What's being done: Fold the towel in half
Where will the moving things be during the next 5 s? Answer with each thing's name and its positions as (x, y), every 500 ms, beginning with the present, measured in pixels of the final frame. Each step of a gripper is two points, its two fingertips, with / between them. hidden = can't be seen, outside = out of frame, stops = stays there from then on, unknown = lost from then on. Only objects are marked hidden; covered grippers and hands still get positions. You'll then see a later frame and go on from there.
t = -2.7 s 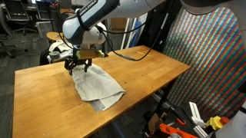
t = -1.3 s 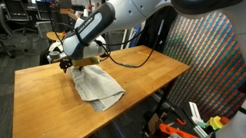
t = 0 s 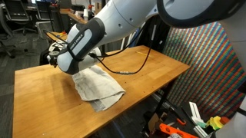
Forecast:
gripper: (70, 65)/(55, 67) (77, 61)/(63, 62) (89, 63)/(76, 64) (86, 70)/(72, 71) (81, 69)/(67, 69) (81, 69)/(67, 69) (80, 66)/(66, 66) (82, 63)/(68, 62) (84, 67)/(71, 67) (78, 70)/(64, 69) (77, 67)/(62, 67)

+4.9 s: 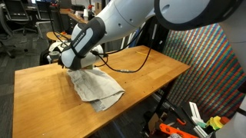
gripper: (77, 68)/(63, 68) (72, 65)/(57, 63) (69, 59)/(53, 58) (75, 58)/(60, 58) (88, 63)/(74, 66) (102, 65)/(89, 69) (99, 67)/(86, 70) (98, 67)/(85, 70) (96, 61)/(82, 63) (87, 61)/(73, 62) (81, 64)/(67, 64)

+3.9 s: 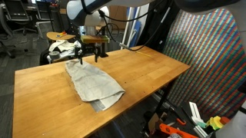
gripper: (96, 62)/(83, 64) (89, 60)/(75, 61) (82, 64)/(68, 64) (80, 68)/(67, 68) (87, 64)/(74, 64) (91, 63)/(80, 65) (98, 60)/(87, 62) (96, 54)/(85, 54) (86, 53)/(74, 50) (93, 61)/(81, 59) (95, 71)/(84, 71)

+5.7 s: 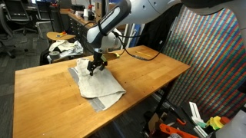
gripper: (101, 72)/(92, 75) (107, 67)/(99, 71) (107, 64)/(99, 69) (101, 63)/(92, 67) (95, 75)/(84, 82) (88, 87)/(72, 97) (87, 86)/(71, 95) (86, 89)/(73, 96) (85, 92)/(81, 94) (93, 91)/(90, 93) (102, 91)/(101, 93)

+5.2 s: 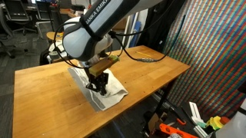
gripper: (105, 93)/(103, 95) (109, 97)/(107, 99) (102, 94)/(94, 100) (99, 87)/(85, 96) (97, 85)/(82, 93) (97, 78)/(82, 86) (103, 81)/(89, 89) (102, 88)/(94, 93) (100, 91)/(99, 91) (109, 93)/(108, 94) (108, 97)/(104, 100)

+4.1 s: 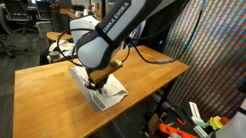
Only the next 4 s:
gripper: (102, 91)/(101, 92) (111, 94)/(110, 95) (106, 98)/(100, 102) (96, 83)/(80, 88) (107, 69)/(93, 73) (120, 58)/(107, 61) (126, 55)/(114, 57) (129, 52)/(118, 54) (128, 52)/(117, 54)

